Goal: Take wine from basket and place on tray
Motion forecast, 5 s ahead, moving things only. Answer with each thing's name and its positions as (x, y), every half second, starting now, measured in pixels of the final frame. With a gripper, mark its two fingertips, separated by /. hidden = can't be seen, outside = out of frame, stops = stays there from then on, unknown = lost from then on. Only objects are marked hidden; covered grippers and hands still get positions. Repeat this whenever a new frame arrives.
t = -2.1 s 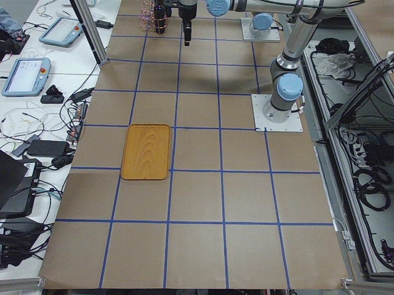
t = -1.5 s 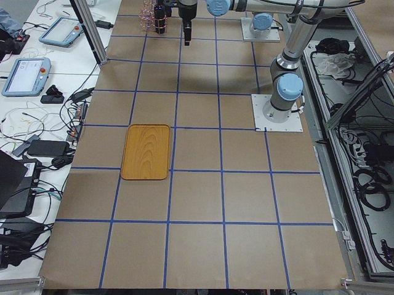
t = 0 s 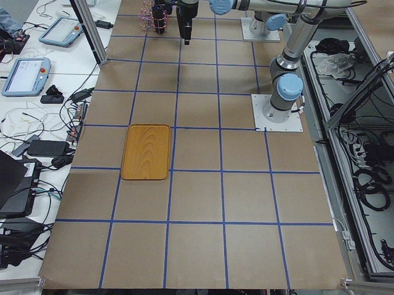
dark wine bottle: (182, 22) (183, 40) (184, 50) (185, 54) (185, 58) stops
robot's left gripper: (187, 45)/(187, 32) (188, 45)/(188, 32) (188, 45)/(188, 33) (189, 46)/(189, 34) (189, 46)/(189, 34) (189, 46)/(189, 34) (190, 46)/(189, 34) (195, 36)/(194, 25) (188, 40)/(187, 29) (186, 45)/(185, 35) (186, 46)/(185, 39)
robot's right gripper: outside (177, 25)/(178, 22) (179, 35)/(180, 32) (180, 41)/(181, 37) (180, 43)/(181, 39) (178, 33)/(182, 23) (171, 6)/outside outside outside outside outside

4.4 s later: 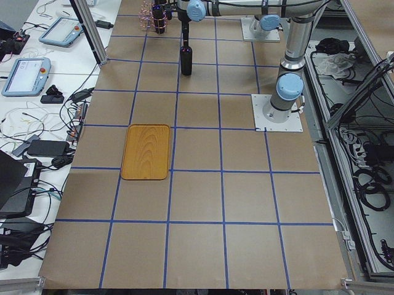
dark wine bottle: (186, 58) (186, 58) (186, 58) (181, 55) (172, 69) (163, 85) (157, 105) (151, 124) (149, 130) stops
robot's left gripper: (186, 44)/(185, 33) (186, 46)/(185, 38) (185, 45)/(185, 41) (182, 42)/(182, 38) (171, 50)/(171, 45) (161, 76)/(161, 71) (154, 104)/(155, 98) (147, 115)/(148, 110) (145, 120)/(146, 115) (145, 122)/(146, 112) (150, 107)/(151, 92)

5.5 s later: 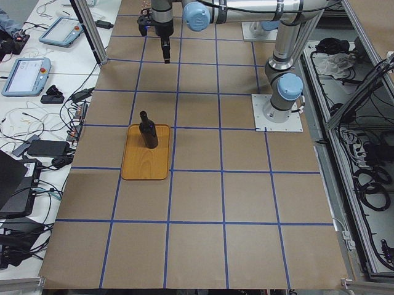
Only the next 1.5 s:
robot's left gripper: (167, 64)/(166, 50) (184, 47)/(183, 35) (186, 42)/(185, 30) (188, 43)/(187, 31)

